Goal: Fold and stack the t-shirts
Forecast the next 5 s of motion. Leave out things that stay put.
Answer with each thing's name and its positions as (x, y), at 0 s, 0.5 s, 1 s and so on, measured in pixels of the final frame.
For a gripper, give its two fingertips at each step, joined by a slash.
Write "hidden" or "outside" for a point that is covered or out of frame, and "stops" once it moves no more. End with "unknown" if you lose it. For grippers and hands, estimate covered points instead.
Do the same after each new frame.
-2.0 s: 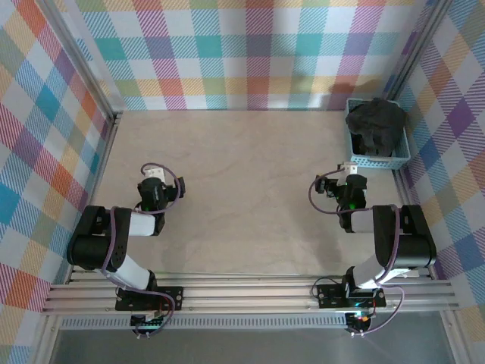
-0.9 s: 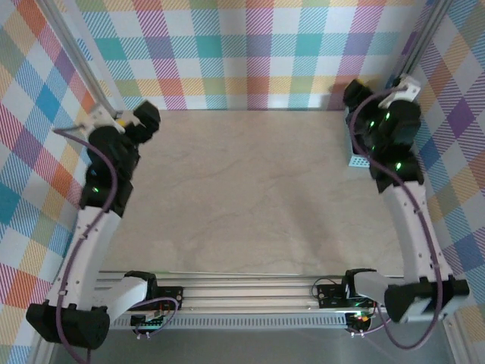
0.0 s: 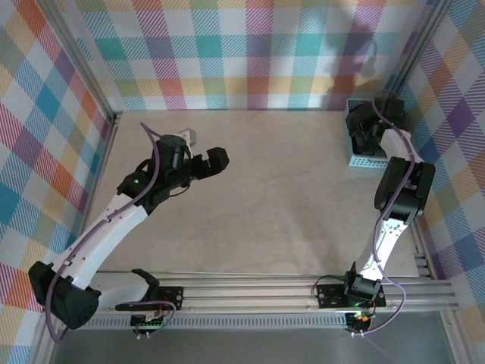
dark grey t-shirt: (377, 125) (377, 125) (377, 125) (376, 125) (375, 124) (362, 107) (315, 105) (291, 137) (266, 170) (245, 195) (240, 193)
robot's left gripper: (201, 164)/(225, 156) (199, 165)/(222, 157) (198, 163)/(222, 155) (198, 162)/(221, 154) (199, 162)/(222, 154) (193, 164)/(217, 154) (174, 169)/(200, 155) (173, 184)/(198, 172) (203, 221)/(226, 216) (223, 178)/(242, 173) (228, 179)/(228, 179)
robot's right gripper: (361, 125)/(366, 136) (364, 125)/(371, 145) (358, 129)/(359, 148) (355, 137)/(355, 141) (366, 107)/(366, 109) (367, 33)/(368, 35) (263, 35)/(264, 36) (224, 168)/(240, 172) (284, 206)/(297, 214) (285, 208)/(298, 217) (276, 219)/(284, 226)

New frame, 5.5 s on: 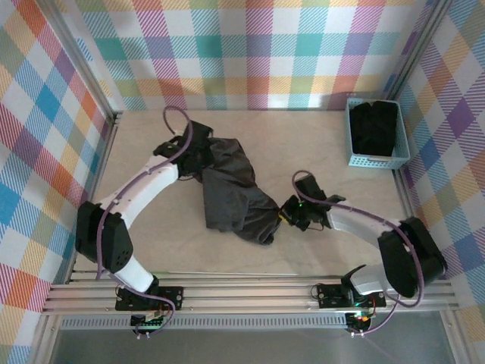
dark grey t-shirt: (235, 191) (238, 187) (241, 182) (244, 182) (246, 186) (246, 187) (247, 186) (247, 187) (248, 187) (246, 184) (243, 179)
robot's left gripper: (202, 159)/(202, 159) (172, 167)/(172, 167) (156, 185)/(157, 185) (156, 192)/(157, 191) (159, 194)/(159, 194) (160, 195)/(160, 195) (163, 195)/(163, 195) (161, 220)/(173, 209) (157, 239)/(170, 225) (166, 217)/(175, 207) (164, 172)/(165, 172)
robot's right gripper: (282, 215)/(283, 216) (311, 164)/(311, 164) (316, 153)/(316, 153) (313, 133)/(327, 144) (323, 225)/(330, 233) (315, 221)/(320, 230) (323, 218)/(323, 218) (336, 203)/(336, 203) (340, 205)/(340, 205) (339, 201)/(339, 201) (342, 177)/(342, 178)

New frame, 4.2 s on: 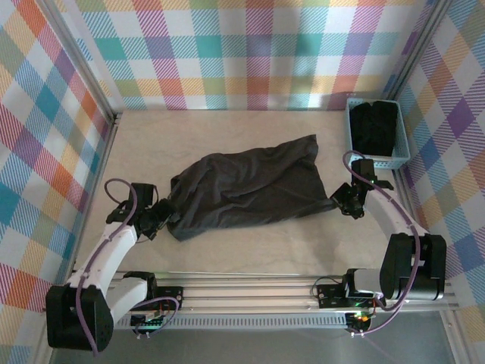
dark grey t-shirt: (249, 187) (245, 182) (242, 177) (239, 175) (242, 188) (244, 199) (244, 199) (242, 196) (235, 185) (227, 173) (235, 157)
robot's left gripper: (157, 227)/(171, 211) (170, 205)/(170, 205) (161, 166)/(161, 165) (140, 153)/(140, 153) (152, 195)/(152, 194) (149, 222)/(164, 204) (165, 249)/(183, 236) (165, 232)/(177, 225) (169, 193)/(169, 193) (135, 151)/(135, 151) (129, 92)/(129, 92)
robot's right gripper: (340, 205)/(340, 205) (339, 199)/(339, 199) (348, 161)/(348, 161) (369, 149)/(369, 149) (354, 182)/(354, 182) (349, 191)/(349, 191) (347, 190)/(347, 190) (345, 190)/(345, 190) (345, 174)/(345, 174) (374, 131)/(374, 131) (382, 79)/(382, 79)

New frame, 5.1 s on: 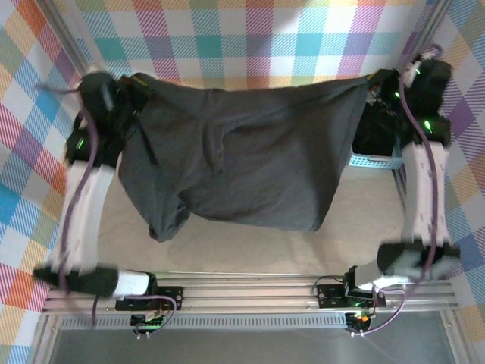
dark grey t-shirt: (237, 152) (225, 165) (230, 165) (235, 166) (240, 168) (245, 172) (247, 174) (247, 174) (247, 174) stops
robot's left gripper: (138, 86)/(138, 85) (154, 167)/(169, 149) (156, 206)/(164, 197) (162, 215)/(171, 207) (180, 227)/(188, 219) (178, 215)/(191, 202) (162, 210)/(172, 203) (157, 209)/(165, 201) (166, 208)/(172, 202) (167, 203)/(168, 202) (154, 191)/(154, 191)
robot's right gripper: (374, 76)/(375, 77) (320, 135)/(333, 144) (288, 208)/(295, 212) (299, 208)/(300, 209) (321, 194)/(321, 194) (337, 186)/(345, 193) (333, 194)/(341, 201) (312, 201)/(317, 204) (311, 200)/(315, 203) (316, 200)/(321, 204) (328, 213)/(333, 219)

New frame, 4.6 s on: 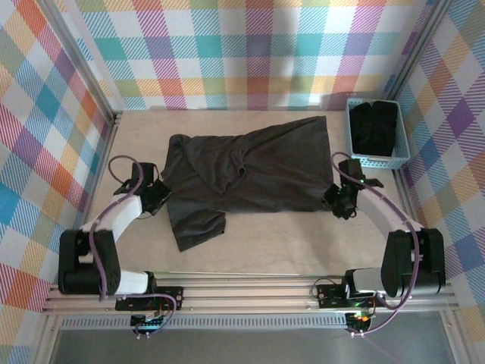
robot's left gripper: (163, 197)/(163, 197) (154, 192)/(154, 192) stops
robot's right gripper: (325, 204)/(331, 209) (326, 210)/(332, 217) (323, 208)/(329, 214) (326, 208)/(327, 208) (332, 197)/(332, 197) (324, 194)/(331, 201) (324, 187)/(334, 194) (323, 185)/(330, 190) (324, 189)/(328, 192) (327, 188)/(327, 188) (328, 172)/(329, 172)

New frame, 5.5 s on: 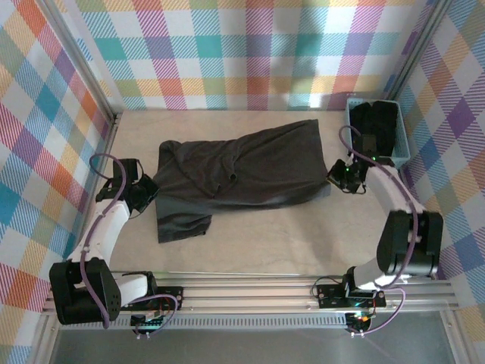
dark grey t-shirt: (238, 174) (236, 180) (236, 180) (236, 180) (236, 180) (235, 180) (229, 171) (246, 165) (236, 155) (227, 143) (238, 164)
robot's left gripper: (152, 192)/(152, 192) (150, 194)/(150, 194) (152, 189)/(152, 189) (153, 192)/(153, 192) (153, 192)/(153, 192) (153, 192)/(153, 192) (146, 168)/(146, 167) (122, 131)/(122, 131) (126, 125)/(126, 125) (104, 117)/(104, 117) (96, 115)/(96, 115)
robot's right gripper: (331, 180)/(331, 180) (327, 179)/(327, 179) (330, 179)/(339, 187) (320, 201)/(328, 207) (319, 196)/(325, 201) (321, 192)/(321, 192) (331, 153)/(331, 154) (349, 121)/(349, 121) (338, 105)/(338, 105) (349, 100)/(349, 100) (354, 104)/(355, 104)

